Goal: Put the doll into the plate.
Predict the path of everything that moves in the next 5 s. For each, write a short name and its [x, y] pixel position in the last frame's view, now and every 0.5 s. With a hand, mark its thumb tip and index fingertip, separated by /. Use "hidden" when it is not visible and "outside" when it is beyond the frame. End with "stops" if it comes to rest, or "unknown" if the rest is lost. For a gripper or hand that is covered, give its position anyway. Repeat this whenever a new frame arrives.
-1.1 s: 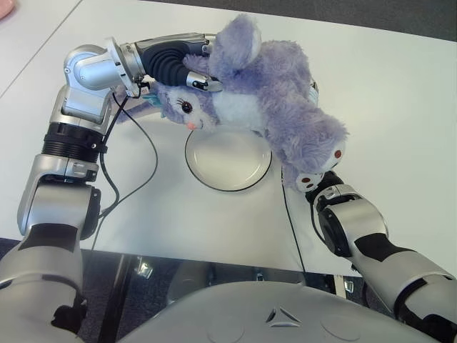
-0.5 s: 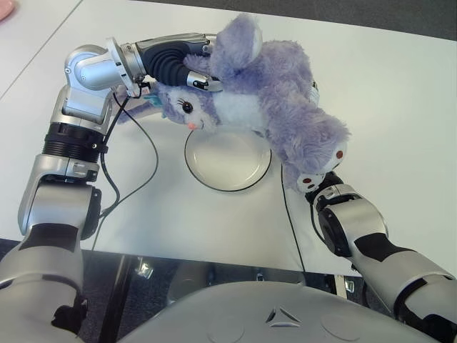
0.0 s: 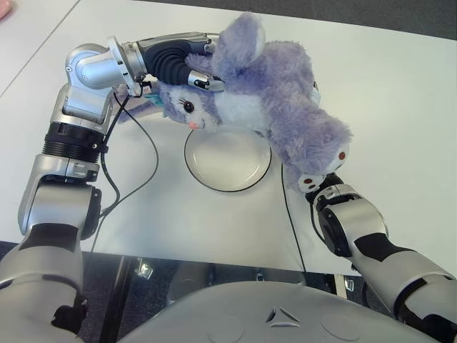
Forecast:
purple plush rabbit doll: [253, 102] [247, 113] [244, 117] [240, 122] [234, 128] [228, 135] [224, 138] stops
left robot hand: [224, 86]/[239, 46] [228, 92]/[246, 48] [229, 92]/[249, 51] [228, 95]/[249, 57] [227, 95]/[247, 57] [226, 94]/[244, 56] [223, 95]/[240, 58] [215, 99]/[235, 65] [206, 93]/[228, 60] [192, 66]/[216, 32] [186, 53]/[211, 19]

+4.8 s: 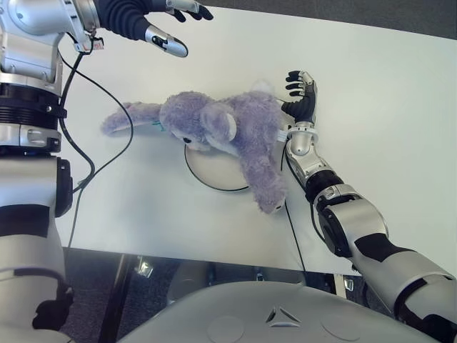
purple plush rabbit doll: [224, 136] [224, 136] [224, 136] [224, 136] [224, 137] [226, 140] [227, 144] [228, 151] [231, 156] [240, 160] [241, 161]
left robot hand: [187, 54]/[212, 19] [184, 51]/[208, 19] [182, 43]/[195, 12] [174, 33]/[170, 5] [166, 42]/[158, 20] [161, 59]/[151, 46] [159, 60]/[150, 50] [160, 65]/[151, 54] [166, 75]/[156, 60] [173, 80]/[162, 63] [175, 84]/[163, 70]
right robot hand: [271, 99]/[288, 73] [271, 99]/[288, 73] [271, 99]/[289, 73] [272, 99]/[291, 72] [273, 99]/[293, 72] [273, 99]/[294, 72] [274, 99]/[297, 73] [276, 100]/[299, 74] [278, 101]/[301, 75] [282, 104]/[304, 80] [282, 106]/[304, 83]

